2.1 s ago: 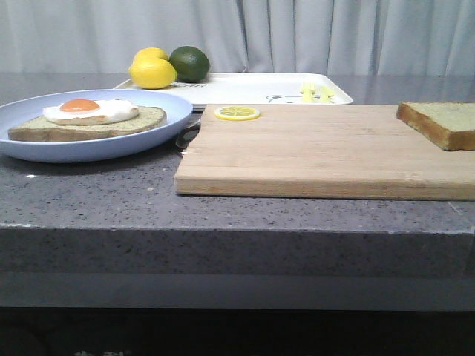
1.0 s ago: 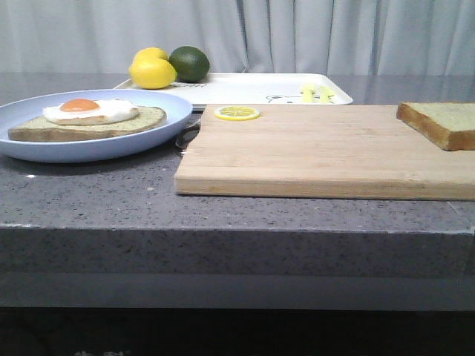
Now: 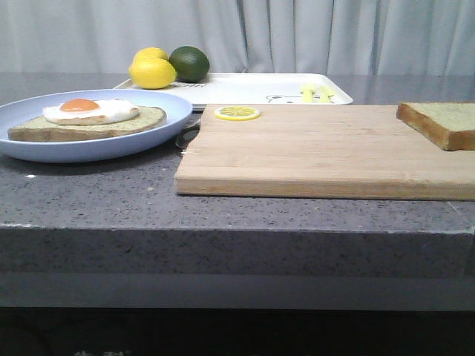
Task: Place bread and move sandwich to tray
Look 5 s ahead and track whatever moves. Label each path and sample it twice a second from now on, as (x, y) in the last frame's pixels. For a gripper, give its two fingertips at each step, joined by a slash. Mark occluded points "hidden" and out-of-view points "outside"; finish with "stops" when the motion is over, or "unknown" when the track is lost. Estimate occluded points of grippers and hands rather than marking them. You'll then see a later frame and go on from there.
plain bread slice: (454, 125) (454, 125) (454, 125) (454, 125) (454, 125) (454, 125) (454, 125) (454, 125) (453, 125) (427, 33) (191, 10)

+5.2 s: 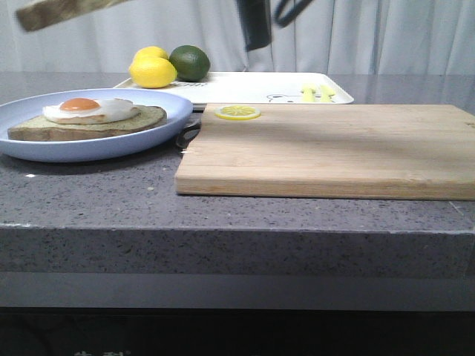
plain bread slice: (86, 1) (72, 71) (73, 95) (72, 97) (72, 98) (72, 98) (72, 98) (72, 98) (72, 98) (64, 97) (58, 87)
light blue plate: (87, 125) (87, 125) (87, 125) (87, 125) (87, 125) (87, 125) (87, 125) (87, 125) (87, 125) (78, 126) (70, 121)
bread slice with fried egg: (88, 123) (88, 123) (88, 123) (88, 123) (88, 123) (88, 123) (88, 123) (88, 123) (88, 123) (79, 123) (69, 118)
right gripper: outside (106, 46)/(132, 64) (132, 65)/(157, 87) outside outside outside outside outside outside outside outside

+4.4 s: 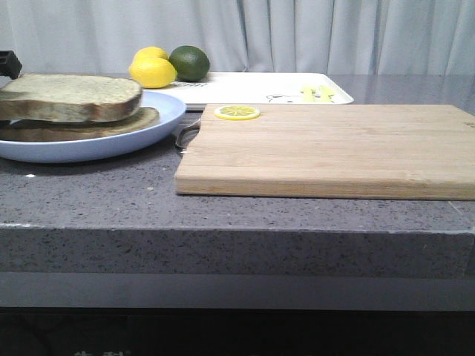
plain bread slice: (65, 98) (59, 88) (97, 58) (156, 21) (175, 33) (194, 45) (212, 57) (215, 61) (217, 65) stops
light blue plate: (79, 126) (71, 122) (111, 89) (170, 47) (189, 55) (207, 63) (224, 71) (226, 76) (227, 82) stops
bread slice with fried egg: (80, 124) (70, 119) (109, 86) (169, 44) (187, 55) (205, 66) (223, 77) (224, 79) (226, 82) stops
left gripper: (7, 122)/(0, 136) outside outside (105, 35)/(92, 42) (126, 46)/(114, 54) (148, 57)/(136, 65) (168, 66)/(157, 75) (171, 50)/(157, 58) (174, 34)/(158, 42) (180, 18)/(166, 25) outside

